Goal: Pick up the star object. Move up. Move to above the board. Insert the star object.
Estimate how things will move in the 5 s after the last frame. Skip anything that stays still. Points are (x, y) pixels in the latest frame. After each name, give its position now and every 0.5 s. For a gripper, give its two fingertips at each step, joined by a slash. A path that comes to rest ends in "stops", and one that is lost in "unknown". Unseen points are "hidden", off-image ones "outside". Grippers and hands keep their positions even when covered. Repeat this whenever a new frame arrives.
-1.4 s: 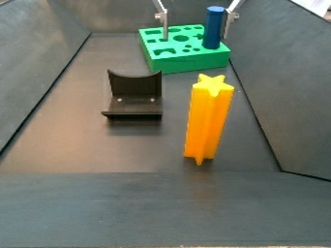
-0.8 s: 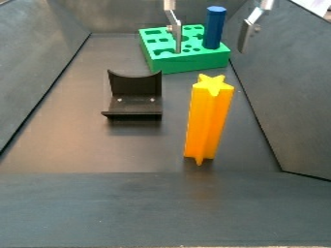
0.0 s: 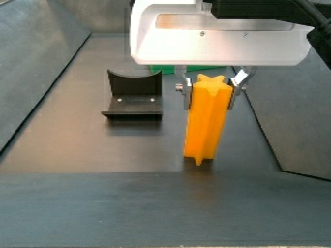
yellow star peg: (206, 120) (208, 120) (205, 116) (206, 91) (207, 67) (208, 42) (210, 19) (210, 0) (202, 1) (198, 2) hidden
gripper: (190, 106)/(224, 106) (197, 106)/(221, 106) (194, 102)/(218, 102) (196, 82)/(222, 83) (195, 54)/(224, 56) (195, 10)/(228, 13) outside outside outside outside outside

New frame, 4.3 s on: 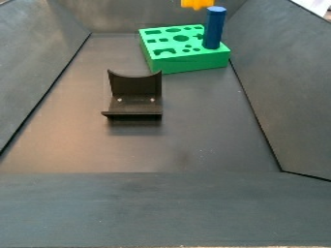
yellow star peg: (198, 2) hidden hidden hidden hidden hidden (195, 1) (200, 5) (204, 12) (202, 16) (201, 17)

